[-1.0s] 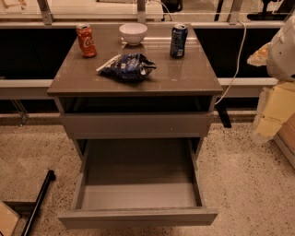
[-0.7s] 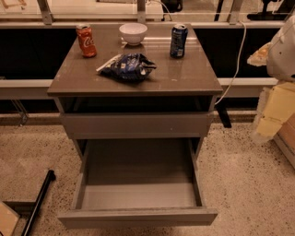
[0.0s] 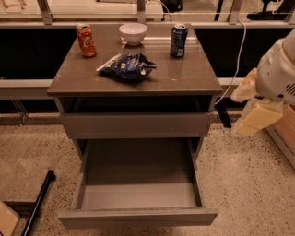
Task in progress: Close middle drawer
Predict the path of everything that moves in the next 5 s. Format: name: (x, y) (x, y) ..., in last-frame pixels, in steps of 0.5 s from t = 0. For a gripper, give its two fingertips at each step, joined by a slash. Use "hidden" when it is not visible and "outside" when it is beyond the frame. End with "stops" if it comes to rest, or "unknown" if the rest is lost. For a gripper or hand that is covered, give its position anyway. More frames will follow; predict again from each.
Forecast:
gray drawer: (138, 181) (138, 181) (138, 181) (138, 181) (138, 181) (138, 181) (138, 181) (138, 180) (138, 180) (138, 169) (138, 166)
robot gripper: (233, 98)/(236, 130) (212, 140)/(216, 154) (201, 159)/(205, 166) (195, 167)/(199, 174) (189, 176)/(192, 182) (183, 198)/(186, 205) (180, 210)/(183, 217) (180, 216)/(183, 223) (183, 221)/(185, 227) (185, 214)/(187, 220) (185, 208)/(187, 214)

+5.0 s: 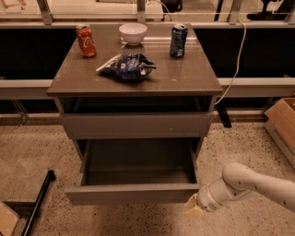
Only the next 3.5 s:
gray drawer: (138, 166) (138, 163) (138, 158) (138, 152) (138, 149) (138, 147) (138, 146) (138, 144)
robot gripper: (185, 208)/(187, 214) (181, 195)/(183, 200) (179, 184)/(182, 189) (177, 174)/(180, 178) (177, 168)/(179, 172) (177, 164)/(179, 169) (177, 163)/(178, 169) (178, 156)/(182, 181)

